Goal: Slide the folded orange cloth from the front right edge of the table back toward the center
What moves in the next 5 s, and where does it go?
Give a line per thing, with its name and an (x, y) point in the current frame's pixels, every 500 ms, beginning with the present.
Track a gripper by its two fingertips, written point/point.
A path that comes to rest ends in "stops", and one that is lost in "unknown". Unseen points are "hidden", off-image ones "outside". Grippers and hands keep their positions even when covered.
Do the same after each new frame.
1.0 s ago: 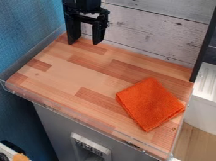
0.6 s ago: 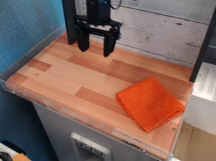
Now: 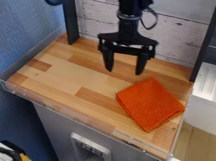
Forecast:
folded orange cloth: (150, 104) (150, 104) (150, 104) (150, 104) (150, 104) (150, 104) (150, 103) (149, 97) (147, 91) (146, 88) (146, 88)
black robot gripper: (110, 71)/(138, 75) (130, 84)/(159, 85) (144, 92)/(167, 93) (156, 102)/(164, 102) (153, 109)/(158, 110) (151, 114)/(157, 115) (150, 114)/(156, 115) (144, 107)/(151, 108) (139, 99)/(147, 101) (127, 81)/(142, 85) (113, 56)/(138, 63)

